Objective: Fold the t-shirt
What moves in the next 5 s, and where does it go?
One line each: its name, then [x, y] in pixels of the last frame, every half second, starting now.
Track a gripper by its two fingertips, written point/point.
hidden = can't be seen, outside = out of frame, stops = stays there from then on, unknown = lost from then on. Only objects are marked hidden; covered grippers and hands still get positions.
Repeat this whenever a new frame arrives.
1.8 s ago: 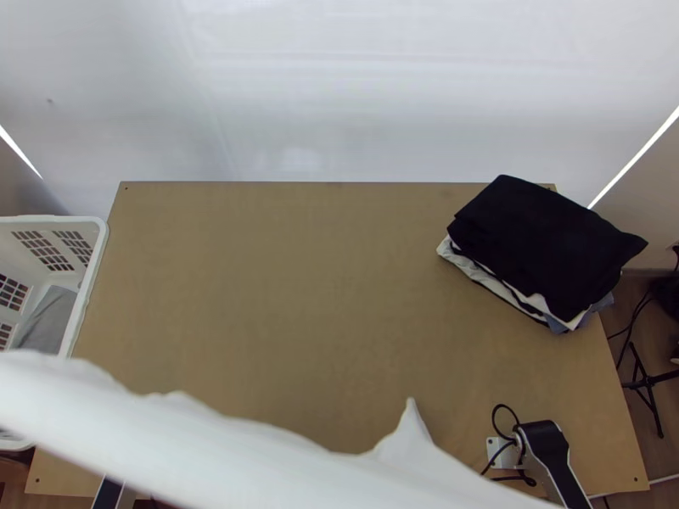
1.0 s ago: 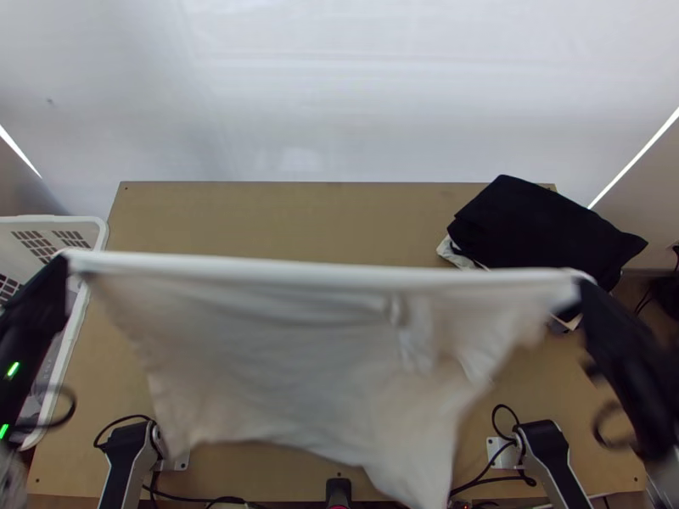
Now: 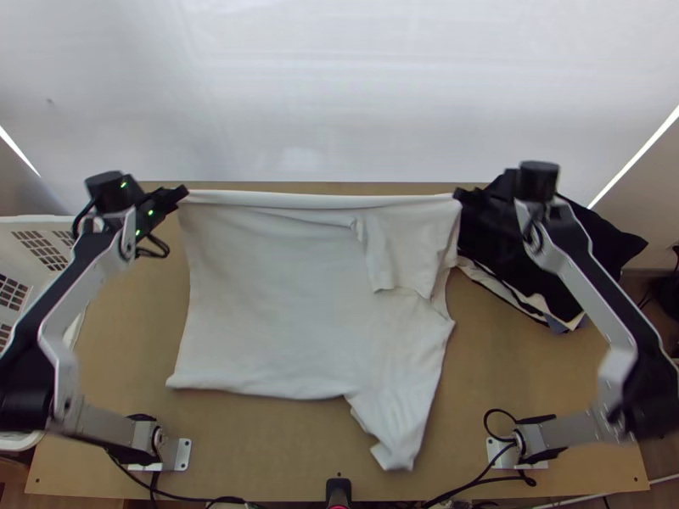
light grey t-shirt: [316, 306] [307, 298] [301, 293] stops
robot's left gripper: [174, 193]/[174, 193] [184, 187]/[184, 187] [181, 186]/[181, 186] [181, 179]/[204, 166] [156, 188]/[188, 178] [138, 205]/[173, 197] [131, 214]/[167, 206] [128, 301]/[164, 305] [137, 360]/[168, 370] [149, 354]/[178, 365] [169, 347]/[169, 347]
robot's right gripper: [458, 196]/[458, 196] [429, 203]/[430, 203] [411, 194]/[412, 194] [412, 166]/[445, 177] [406, 280]/[437, 304] [398, 366]/[425, 384] [387, 377]/[407, 388] [396, 371]/[396, 371] [398, 369]/[398, 369] [398, 369]/[398, 369] [401, 358]/[401, 358]

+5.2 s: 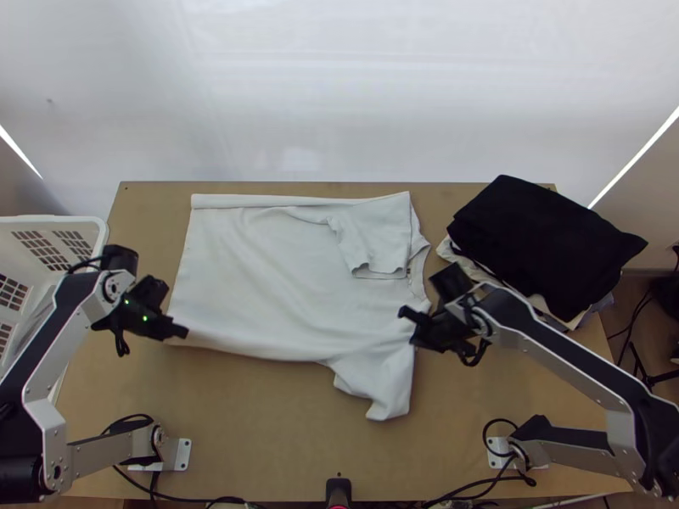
light grey t-shirt: [302, 286] [308, 263] [315, 240] [321, 202] [333, 178] [350, 285] [325, 328] [311, 293] [319, 182] [348, 157] [328, 260]
robot's left gripper: [171, 336]/[171, 336] [179, 298]/[179, 298] [191, 266]/[191, 266] [174, 176]/[174, 176] [77, 109]/[77, 109] outside [32, 181]/[32, 181] [126, 196]/[126, 196] [114, 101]/[114, 101] outside outside
robot's right gripper: [410, 343]/[410, 343] [438, 298]/[438, 298] [461, 244]/[461, 244] [487, 142]/[487, 142] [587, 102]/[587, 102] outside [605, 239]/[605, 239] [476, 207]/[476, 207] [502, 92]/[502, 92] [656, 54]/[656, 54] outside

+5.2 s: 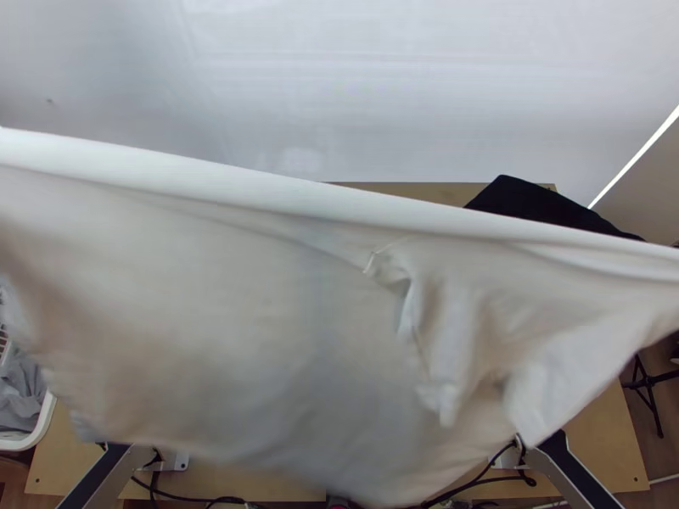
light grey t-shirt: [302, 320] [314, 321] [317, 317] [313, 311] [311, 308] [311, 310] [311, 310] [311, 314] [311, 318] stops
robot's left gripper: outside [94, 211]/[94, 211] [164, 210]/[164, 210] [187, 187]/[187, 187] [198, 192]/[198, 192] [204, 199]/[204, 199] [201, 206]/[201, 206] [200, 218]/[200, 218] [198, 230]/[198, 230] [209, 260]/[209, 260] [200, 266]/[216, 267]
robot's right gripper: outside [515, 219]/[515, 219] [452, 213]/[452, 213] [427, 196]/[427, 196] [421, 192]/[421, 192] [414, 194]/[414, 194] [423, 197]/[423, 197] [423, 217]/[423, 217] [421, 239]/[421, 239] [422, 255]/[422, 255] [411, 261]/[434, 266]

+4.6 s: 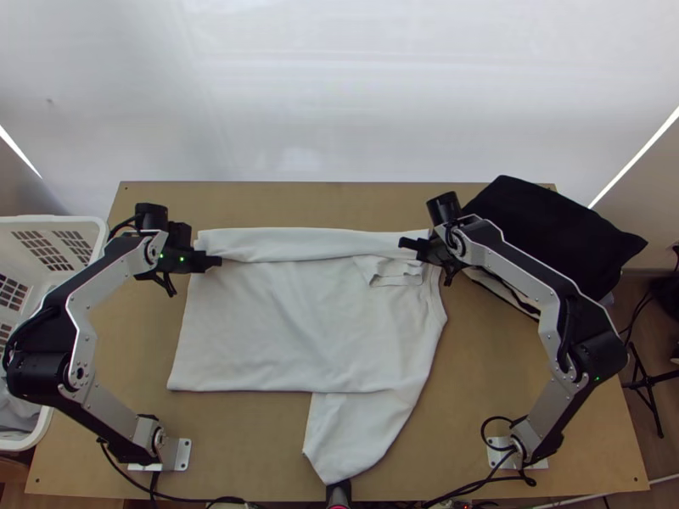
robot's left gripper: [210, 266]/[210, 266] [194, 263]/[218, 264] [174, 255]/[204, 254] [175, 248]/[206, 248] [168, 248]/[201, 245] [163, 250]/[197, 247] [159, 250]/[193, 248] [151, 254]/[185, 252] [139, 320]/[173, 328] [153, 373]/[181, 393] [165, 380]/[186, 396]
robot's right gripper: [422, 257]/[422, 257] [408, 259]/[438, 266] [421, 305]/[455, 321] [403, 383]/[441, 390] [396, 412]/[435, 416] [389, 406]/[415, 409] [388, 411]/[411, 412] [390, 418]/[408, 418] [401, 406]/[401, 406] stops

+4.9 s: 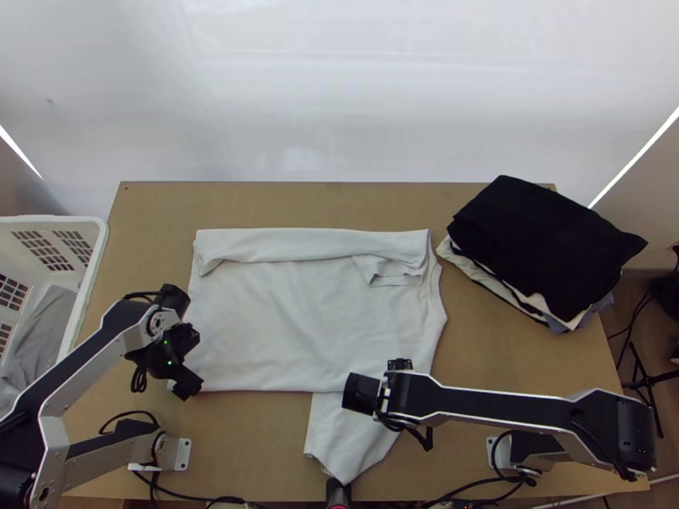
light grey t-shirt: [312, 323] [314, 320] [316, 315] [321, 302] [322, 291] [320, 281] [318, 274] stops
robot's left gripper: [162, 378]/[188, 398] [176, 385]/[176, 385] [170, 360]/[170, 360] [179, 314]/[179, 314] [184, 288]/[184, 288] [189, 271]/[189, 271] [195, 249]/[195, 249] [204, 247]/[204, 247] [197, 258]/[197, 258] [193, 249]/[198, 249] [190, 236]/[220, 234]
robot's right gripper: [400, 405]/[400, 405] [400, 403]/[401, 403] [406, 373]/[407, 373] [411, 336]/[412, 336] [415, 301]/[415, 301] [413, 260]/[413, 260] [409, 239]/[409, 239] [409, 235]/[409, 235] [409, 238]/[409, 238] [410, 235]/[412, 236] [406, 213]/[419, 219]

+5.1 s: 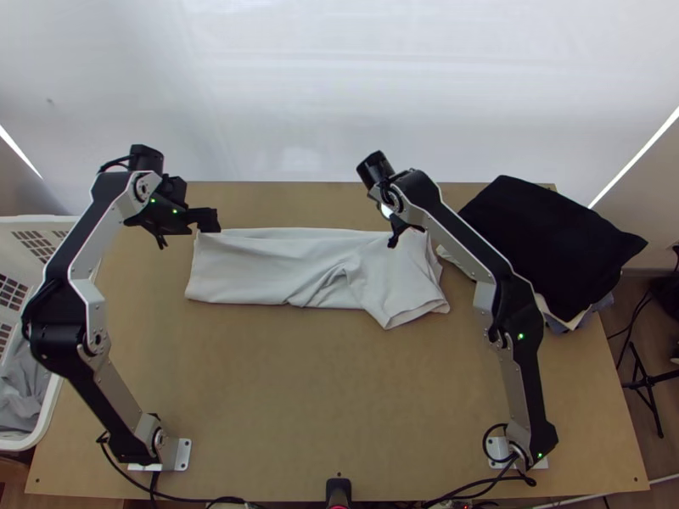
light grey t-shirt: [318, 270] [318, 270] [318, 270] [318, 270] [318, 270] [319, 270] [320, 269] [279, 269] [258, 268] [289, 266] [300, 266]
robot's left gripper: [189, 234]/[220, 232] [159, 241]/[188, 230] [144, 252]/[167, 232] [166, 266]/[185, 252] [181, 271]/[200, 260] [198, 268]/[217, 258] [221, 260]/[222, 260] [143, 269]/[144, 268] [175, 238]/[177, 237] [272, 235]/[274, 235] [331, 241]/[345, 241]
robot's right gripper: [401, 206]/[420, 216] [383, 187]/[413, 198] [364, 211]/[409, 203] [349, 231]/[388, 214] [349, 229]/[389, 213] [351, 229]/[391, 213] [359, 222]/[400, 208] [370, 220]/[410, 207] [375, 221]/[416, 209] [398, 208]/[441, 198] [414, 206]/[457, 198]

